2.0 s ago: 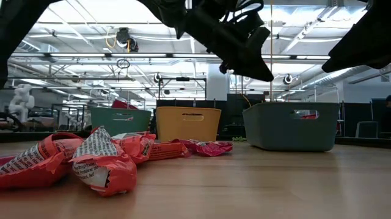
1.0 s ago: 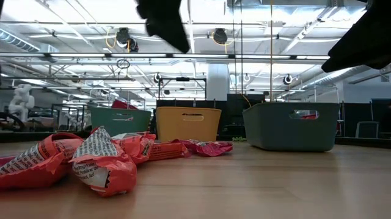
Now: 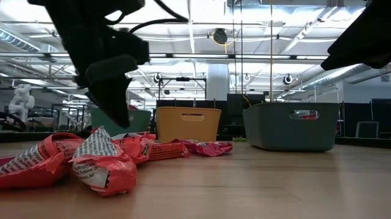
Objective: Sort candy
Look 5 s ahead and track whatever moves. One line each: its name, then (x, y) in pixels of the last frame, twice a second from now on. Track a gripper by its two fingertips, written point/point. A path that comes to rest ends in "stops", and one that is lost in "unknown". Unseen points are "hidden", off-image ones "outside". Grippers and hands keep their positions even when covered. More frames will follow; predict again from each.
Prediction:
pink candy packet: hidden hidden hidden (111, 124) (138, 100) (168, 86) hidden hidden hidden hidden hidden
robot's left gripper: (123, 124)/(127, 126) (128, 119)/(133, 118) (124, 160)/(129, 164) (117, 145)/(117, 145) (148, 79)/(148, 79) (173, 74)/(173, 74) (175, 87)/(179, 85) (171, 70)/(175, 66) (105, 89)/(111, 86) (65, 95)/(70, 87) (55, 135)/(60, 131)
robot's right gripper: (328, 54)/(323, 67) (328, 52)/(323, 65) (327, 50)/(322, 64) (327, 50)/(322, 64) (327, 50)/(321, 63) (326, 50)/(320, 63) (326, 51)/(320, 63) (327, 50)/(321, 63) (327, 50)/(321, 63) (326, 47)/(320, 61) (325, 42)/(319, 57)

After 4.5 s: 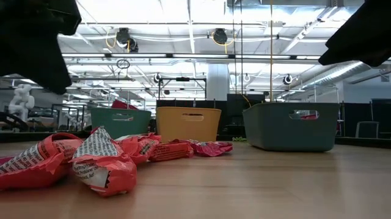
pink candy packet: (12, 162) (13, 161) (15, 159) (29, 138) (75, 94) (155, 78) (169, 82) (183, 110) hidden hidden hidden
robot's left gripper: (66, 93)/(71, 86) (57, 132)/(61, 127) (53, 177)/(59, 176) (52, 174)/(52, 174) (96, 90)/(96, 90) (164, 75)/(164, 75) (169, 82)/(170, 82) (174, 78)/(176, 77) (177, 78)/(180, 76) (185, 67)/(188, 64) (186, 56)/(188, 53)
robot's right gripper: (326, 48)/(320, 62) (325, 42)/(319, 57) (325, 41)/(319, 57) (325, 41)/(319, 57) (324, 40)/(318, 56) stops

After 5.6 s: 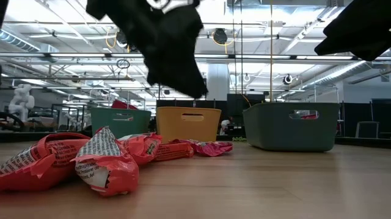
crinkled magenta candy packet: (213, 148) (219, 143) (226, 137) (207, 120) (151, 85) (125, 95) (122, 114) stops
robot's left gripper: (199, 97)/(204, 93) (198, 155)/(205, 156) (213, 150)/(214, 150) (218, 96)/(218, 96) (150, 49)/(150, 49) (113, 89)/(116, 89) (121, 89)/(124, 88) (143, 74)/(146, 71) (154, 59)/(156, 55) (175, 98)/(177, 96) (183, 142)/(186, 143)

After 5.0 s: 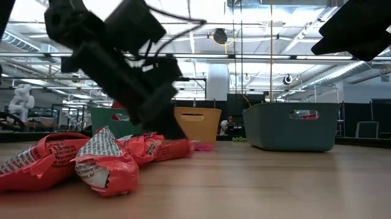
crinkled magenta candy packet: (194, 145) (205, 144) (206, 118) (185, 69) (155, 62) (137, 83) (119, 103) (120, 115) stops
red wrapped candy bar: (169, 150) (176, 152) (181, 155) stops
robot's left gripper: (183, 142)/(186, 143) (188, 155)/(188, 155) (200, 118)/(200, 118) (189, 52)/(189, 52) (140, 62)/(140, 62) (116, 96)/(116, 96) (115, 97)/(116, 97) (114, 97)/(116, 96) (114, 97)/(116, 97) (113, 98)/(115, 98) (106, 104)/(111, 102)

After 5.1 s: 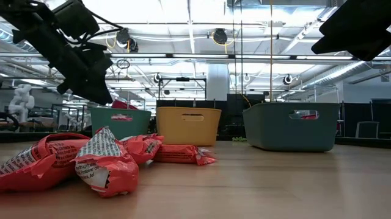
pink and white candy packet: (194, 153) (194, 153) (194, 153) (194, 153) (194, 153) (194, 153) (205, 151) (208, 152) (211, 152) (215, 151) (218, 150)
robot's left gripper: (105, 104)/(111, 102) (116, 99)/(121, 94) (119, 92)/(123, 86) (136, 68)/(139, 60) (176, 70)/(177, 66) (194, 126)/(199, 127) (200, 158)/(200, 158) (220, 137)/(221, 137) (228, 109)/(229, 109) (209, 123)/(219, 122) (214, 155)/(227, 157)

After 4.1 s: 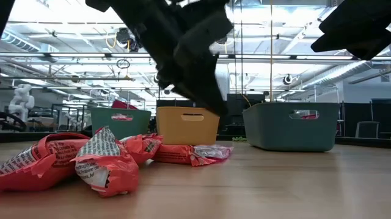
pink and white candy packet: (212, 152) (215, 151) (219, 149) (217, 140) (195, 99) (179, 81) (175, 96) (179, 99) (189, 104) hidden hidden
robot's left gripper: (222, 113)/(224, 113) (210, 122)/(221, 121) (215, 164)/(228, 167) (219, 160)/(220, 160) (198, 81)/(198, 81) (182, 85)/(182, 85) (179, 87)/(181, 87) (179, 87)/(181, 87) (177, 87)/(183, 87) (177, 88)/(184, 87) (183, 83)/(189, 82)

